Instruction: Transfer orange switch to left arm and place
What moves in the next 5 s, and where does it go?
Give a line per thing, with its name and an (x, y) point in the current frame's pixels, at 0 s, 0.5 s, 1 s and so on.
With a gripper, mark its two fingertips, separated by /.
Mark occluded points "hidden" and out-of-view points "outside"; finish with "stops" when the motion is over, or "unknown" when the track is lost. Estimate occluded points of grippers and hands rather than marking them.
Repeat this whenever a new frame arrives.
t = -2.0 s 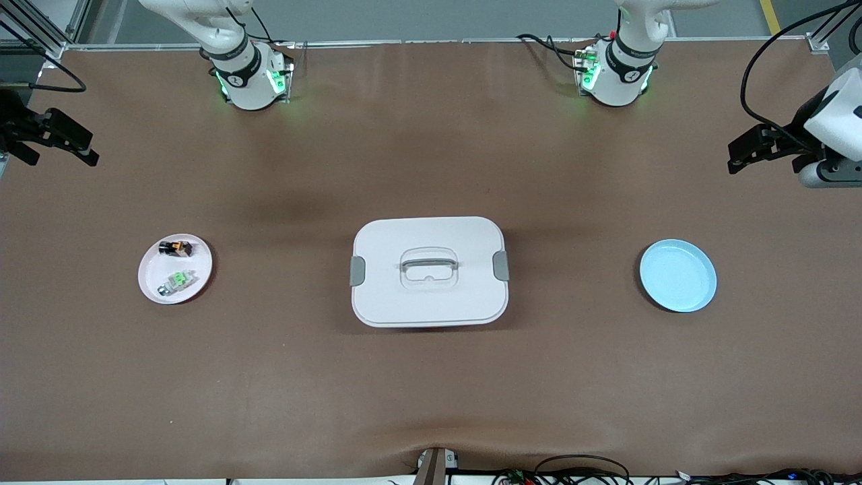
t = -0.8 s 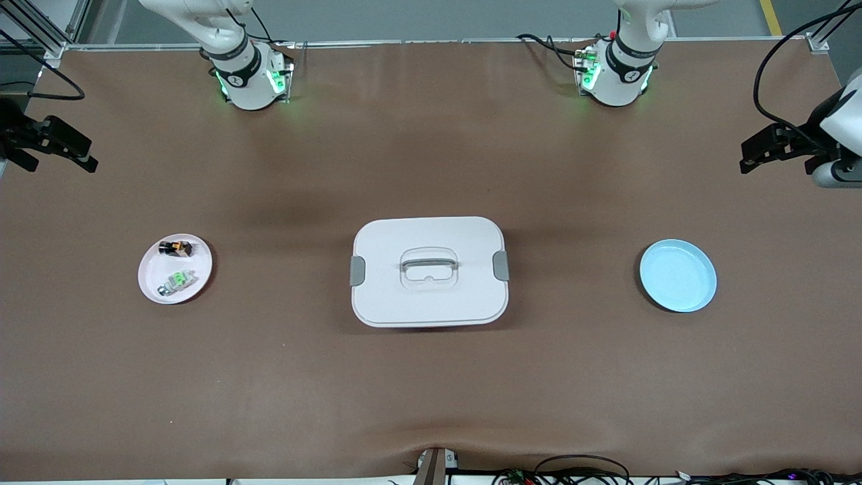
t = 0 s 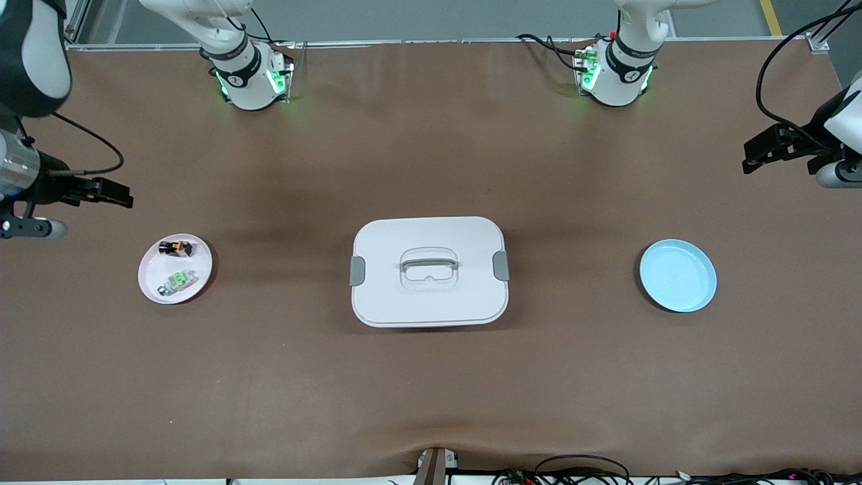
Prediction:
orange and black switch: (175, 248) (175, 248) (175, 248) (175, 248) (175, 248) (175, 248) (175, 248) (175, 248) (175, 247) (166, 239) (155, 220)
robot's right gripper: (80, 201)/(129, 203) (99, 231)/(144, 233) (129, 232)/(168, 235) (146, 239)/(182, 242) (151, 244)/(185, 247) (156, 245)/(189, 248) (156, 245)/(189, 248) (155, 246)/(189, 249) (160, 248)/(186, 250) (148, 238)/(175, 239) (131, 217)/(163, 217)

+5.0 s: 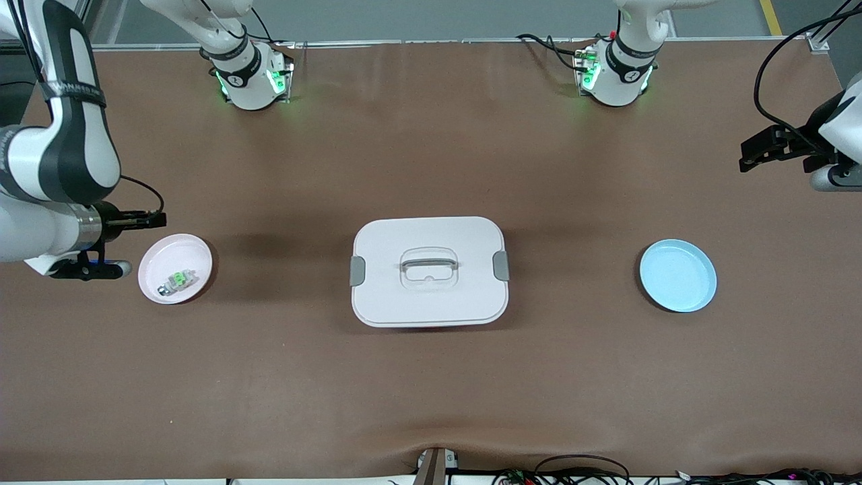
orange and black switch: (154, 221) (202, 206) (264, 191) (335, 171) (417, 158) (454, 168) (460, 181) stops
robot's left gripper: (743, 167)/(802, 167) (730, 167)/(788, 169) (700, 183)/(752, 186) (637, 186)/(683, 182) (554, 181)/(599, 178) (496, 160)/(541, 161) (477, 164)/(517, 165) (467, 174)/(504, 178) (454, 172)/(489, 176) (455, 176)/(486, 179) (454, 179)/(482, 182)
robot's right gripper: (130, 217)/(162, 218) (176, 197)/(208, 205) (249, 173)/(275, 189) (336, 150)/(358, 176) (416, 138)/(433, 170) (455, 148)/(467, 181) (460, 166)/(471, 199) stops

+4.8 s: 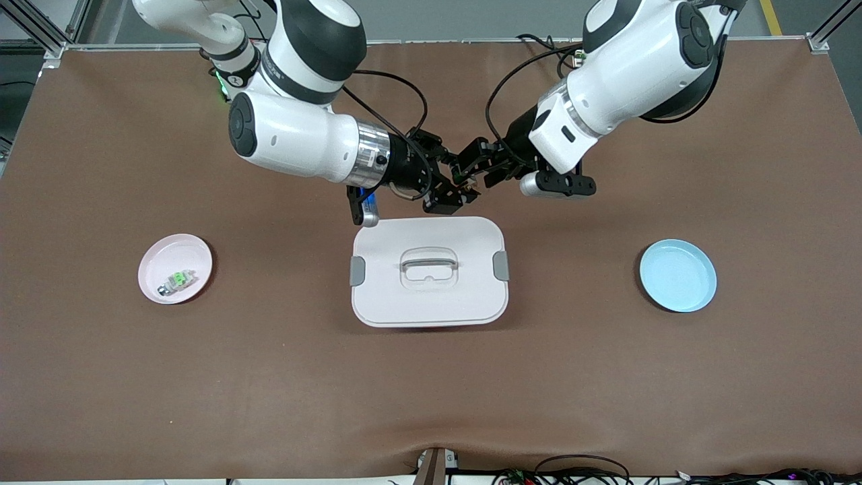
orange and black switch: (462, 181) (462, 181) (463, 182) (464, 183) (490, 200) (523, 220) (586, 242) (618, 248) hidden hidden hidden
robot's left gripper: (456, 179)/(485, 182) (452, 180)/(479, 183) (453, 183)/(471, 185) (455, 186)/(472, 188) (462, 197)/(480, 198) (516, 223)/(534, 223) (577, 240)/(595, 244) (614, 249)/(632, 257) (633, 254)/(648, 265) (642, 250)/(655, 263) (651, 253)/(660, 268)
robot's right gripper: (463, 164)/(474, 196) (463, 164)/(474, 196) (462, 165)/(473, 198) (461, 164)/(474, 200) (458, 160)/(473, 203) (428, 156)/(449, 196) (352, 156)/(385, 175) (290, 171)/(330, 179) (193, 194)/(235, 196) (125, 199)/(169, 198) (86, 186)/(135, 188)

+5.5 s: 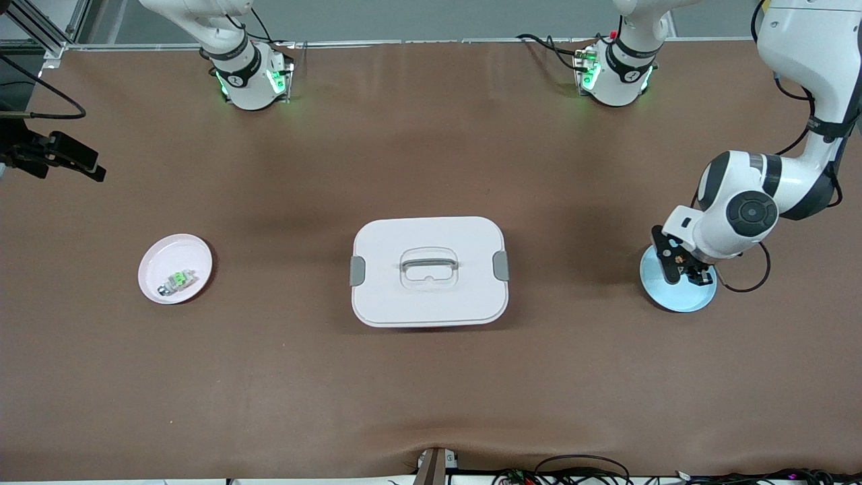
robot's left gripper: (680, 256)/(686, 272) (686, 261)/(688, 277) (677, 268)/(678, 283) (676, 266)/(678, 287) (690, 261)/(702, 296) (692, 262)/(725, 294) (671, 258)/(717, 269) (696, 223)/(750, 221) (744, 211)/(801, 204) (739, 179)/(795, 174) (733, 159)/(790, 155)

